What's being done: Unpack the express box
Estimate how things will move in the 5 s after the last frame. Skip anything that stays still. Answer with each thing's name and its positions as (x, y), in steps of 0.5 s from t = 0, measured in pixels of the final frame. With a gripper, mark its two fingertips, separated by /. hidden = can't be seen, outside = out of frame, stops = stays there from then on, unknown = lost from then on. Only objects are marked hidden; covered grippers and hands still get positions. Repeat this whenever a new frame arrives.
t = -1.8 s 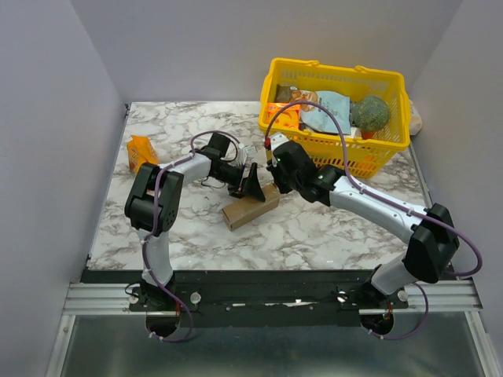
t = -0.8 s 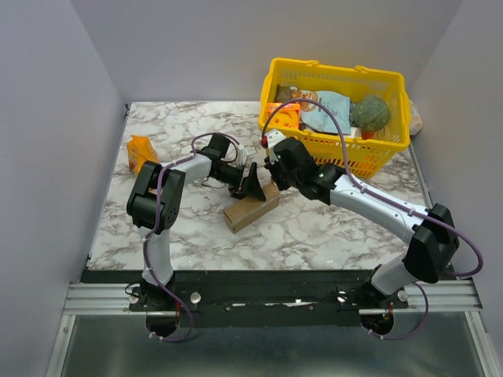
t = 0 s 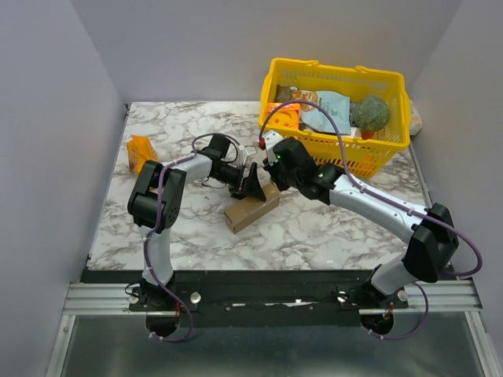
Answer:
yellow utility knife: hidden hidden hidden hidden (283, 176) (281, 171) (279, 173) (280, 174) (285, 178) (294, 191) (296, 182)
robot's right gripper: (274, 176)/(277, 174) (276, 174)/(278, 173) (274, 176)/(276, 175) (277, 183)/(279, 181) (287, 165)/(290, 164) (277, 171)/(279, 169) (276, 174)/(278, 172) (277, 176)/(279, 174) (282, 179)/(283, 178) (291, 191)/(293, 190) (303, 190)/(304, 188)

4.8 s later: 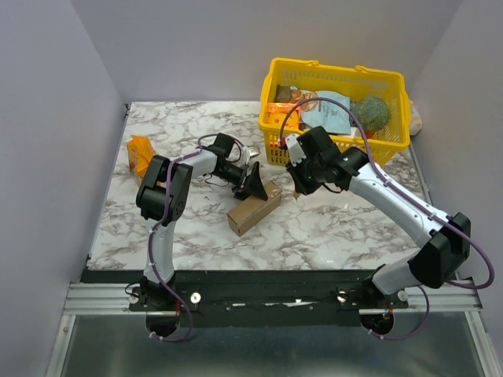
yellow utility knife: (299, 188) (291, 173) (284, 160) (271, 154) (229, 171) (214, 213) (209, 222) stops
robot's left gripper: (257, 203)/(267, 199) (254, 174)/(261, 188) (268, 152)/(268, 171) (276, 161)/(276, 165) (225, 178)/(225, 179) (190, 215)/(204, 219) (235, 168)/(245, 190) (251, 180)/(262, 200) (253, 186)/(264, 204) (255, 194)/(263, 206) (255, 194)/(262, 203)
robot's right gripper: (298, 189)/(300, 187) (297, 177)/(298, 175) (275, 161)/(276, 158) (272, 158)/(273, 156) (278, 168)/(283, 151) (281, 176)/(287, 159) (291, 195)/(297, 181) (289, 190)/(297, 178) (288, 188)/(298, 176) (289, 192)/(297, 180) (283, 200)/(289, 188)

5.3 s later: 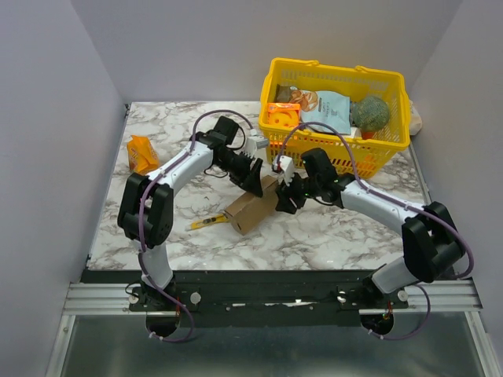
brown cardboard box: (252, 206) (254, 210) (255, 212) (238, 213) (238, 213) (238, 213) (246, 217) (262, 218) (284, 217) stops
small purple toy: hidden hidden hidden (245, 214) (245, 214) (245, 214) hidden (276, 219) hidden hidden hidden
robot's left gripper: (256, 190)/(263, 195) (255, 195)/(261, 195) (252, 193)/(253, 190) (241, 187)/(252, 187) (227, 191)/(240, 190) (229, 201)/(233, 198) (224, 210)/(229, 207) (229, 211)/(235, 209) (235, 202)/(248, 203) (248, 203)/(262, 202) (259, 206)/(265, 204)
robot's right gripper: (276, 208)/(281, 197) (271, 209)/(277, 199) (271, 208)/(277, 198) (274, 184)/(281, 172) (247, 185)/(250, 179) (233, 207)/(234, 203) (244, 217)/(246, 214) (268, 215)/(270, 208) (285, 221)/(287, 209) stops

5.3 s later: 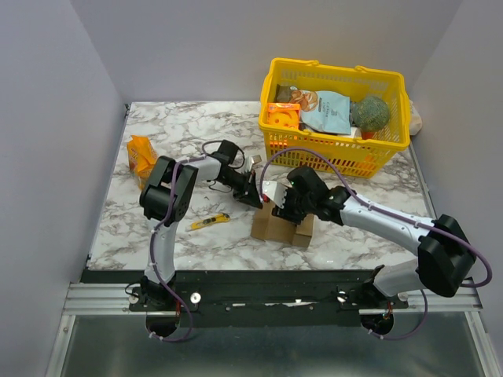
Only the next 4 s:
brown cardboard box: (283, 218) (280, 216) (281, 214) (281, 214) (279, 210) (271, 205) (266, 204) (273, 204) (281, 204)
small purple toy: hidden (292, 218) hidden hidden hidden hidden hidden hidden (332, 218)
robot's left gripper: (262, 207)/(262, 207) (259, 192)/(259, 192) (257, 194)/(257, 194) (257, 194)/(257, 194) (256, 192)/(256, 192) (245, 186)/(245, 186) (239, 188)/(253, 187) (237, 170)/(251, 174) (204, 135)/(223, 140)
robot's right gripper: (283, 215)/(286, 202) (277, 201)/(279, 187) (287, 223)/(286, 204) (293, 229)/(290, 211) (287, 211)/(287, 195) (314, 206)/(319, 190) (326, 219)/(332, 206) (318, 194)/(334, 172) (323, 145)/(350, 133)

